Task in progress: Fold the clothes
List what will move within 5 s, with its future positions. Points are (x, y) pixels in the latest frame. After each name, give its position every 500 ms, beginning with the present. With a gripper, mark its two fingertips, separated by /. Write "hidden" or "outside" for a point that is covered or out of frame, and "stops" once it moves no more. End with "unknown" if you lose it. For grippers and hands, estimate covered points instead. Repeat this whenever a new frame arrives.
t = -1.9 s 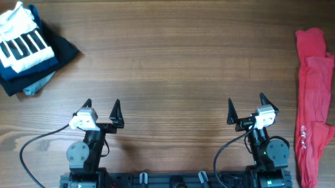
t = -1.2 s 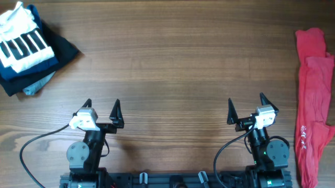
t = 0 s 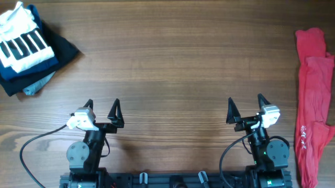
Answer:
red t-shirt with white lettering: (314, 102) (314, 102) (314, 102) (314, 102) (314, 102) (314, 102) (314, 102) (314, 102) (314, 102) (315, 100) (296, 74)
robot's left gripper: (93, 102)/(118, 102) (97, 103)/(121, 103) (98, 100)/(122, 93) (98, 98)/(123, 90) stops
robot's right gripper: (231, 98)/(258, 95) (235, 99)/(262, 97) (232, 88)/(259, 89) (268, 84)/(292, 101) (314, 115)/(323, 139) (319, 117)/(326, 137) (316, 119)/(323, 137) (316, 124)/(320, 133) (318, 129)/(319, 129) (332, 122)/(332, 122) (301, 77)/(301, 77)

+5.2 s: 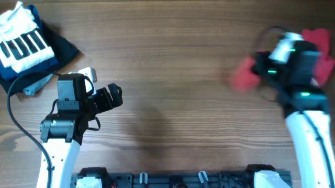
red t-shirt with white lettering: (288, 64) (228, 64) (222, 68) (217, 73) (216, 74) (217, 73) (217, 73) (217, 73) (194, 80) (171, 87) (163, 89)
robot's left gripper: (96, 98)/(121, 90) (96, 98)/(121, 90) (96, 93)/(121, 85) (102, 78)/(126, 73) (142, 93)/(162, 89) (167, 110)/(187, 102) (180, 112)/(194, 105) (179, 105)/(179, 105) (138, 70)/(138, 70) (124, 79)/(124, 79) (122, 79)/(122, 79)
robot's right gripper: (250, 54)/(250, 54) (192, 56)/(192, 56) (197, 106)/(200, 107) (199, 96)/(211, 101) (225, 84)/(243, 96) (230, 86)/(247, 98) (229, 87)/(247, 100) (229, 88)/(247, 100) (226, 80)/(248, 89) (204, 93)/(222, 96) (190, 92)/(205, 93)

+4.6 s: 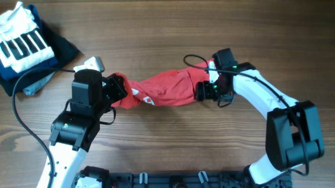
red t-shirt with white lettering: (165, 88) (163, 90) (172, 78) (182, 66) (179, 68) (179, 68) (179, 68) (179, 69) (178, 70) (165, 74) (151, 79)
robot's left gripper: (123, 79)/(123, 79) (122, 79)/(122, 79) (119, 78)/(119, 78) (118, 81)/(118, 81) (117, 81)/(117, 80) (116, 81)/(117, 81) (116, 81)/(117, 81) (116, 82)/(118, 81) (115, 81)/(117, 81) (101, 67)/(101, 67) (63, 69)/(63, 69)
robot's right gripper: (195, 97)/(213, 98) (197, 95)/(201, 95) (210, 50)/(210, 50) (212, 75)/(234, 81) (205, 77)/(226, 79) (187, 64)/(205, 63) (189, 64)/(202, 64) (196, 62)/(203, 63) (200, 64)/(201, 64) (259, 45)/(259, 45) (295, 59)/(295, 59)

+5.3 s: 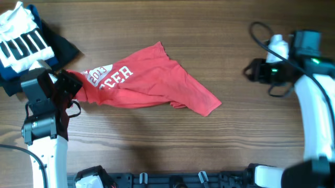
red t-shirt with white lettering: (148, 83) (148, 83) (147, 82) (147, 80) (152, 77) (156, 77) (160, 76) (161, 76) (163, 76) (165, 78) (168, 80)
robot's right gripper: (241, 73)/(255, 75) (195, 93)/(212, 89) (188, 101)/(200, 97) (204, 87)/(204, 87) (231, 77)/(231, 77) (233, 56)/(259, 55) (217, 72)/(239, 72) (204, 72)/(220, 71) (211, 78)/(212, 78) (231, 99)/(233, 99) (224, 107)/(238, 107)

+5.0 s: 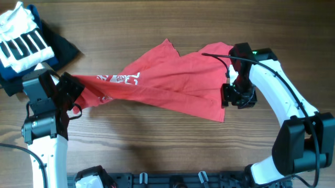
red t-shirt with white lettering: (169, 80) (169, 80) (169, 80) (166, 73) (164, 66) (162, 59) (167, 67) (167, 45) (167, 3) (165, 30) (162, 56)
robot's left gripper: (76, 80)/(76, 80) (76, 80)/(76, 80) (76, 80)/(76, 80) (76, 80)/(76, 80) (67, 61)/(67, 61) (43, 35)/(43, 35) (32, 47)/(32, 47) outside outside (106, 50)/(106, 50) (108, 95)/(108, 94)
robot's right gripper: (223, 107)/(238, 108) (216, 119)/(229, 123) (212, 117)/(221, 119) (215, 117)/(215, 117) (241, 67)/(241, 67) (306, 35)/(307, 35) outside outside outside (258, 45)/(259, 45) (246, 81)/(246, 81)

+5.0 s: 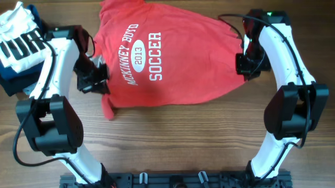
red t-shirt with white lettering: (162, 56) (160, 62) (159, 69) (157, 70) (153, 61) (153, 60) (154, 58) (159, 52) (163, 54) (166, 63) (166, 66)
robot's left gripper: (108, 95)/(108, 94) (95, 102)/(96, 102) (93, 117)/(93, 117) (89, 110)/(89, 110) (79, 85)/(79, 85) (80, 78)/(80, 78) (81, 72)/(81, 72) (87, 69)/(87, 69) (95, 88)/(95, 88) (114, 96)/(114, 96) (119, 95)/(119, 95)
robot's right gripper: (246, 81)/(246, 81) (250, 105)/(250, 105) (256, 108)/(256, 108) (250, 106)/(250, 106) (243, 84)/(243, 84) (240, 76)/(240, 76) (237, 78)/(237, 78) (262, 66)/(262, 66) (282, 74)/(282, 74) (285, 78)/(285, 78) (285, 78)/(285, 78)

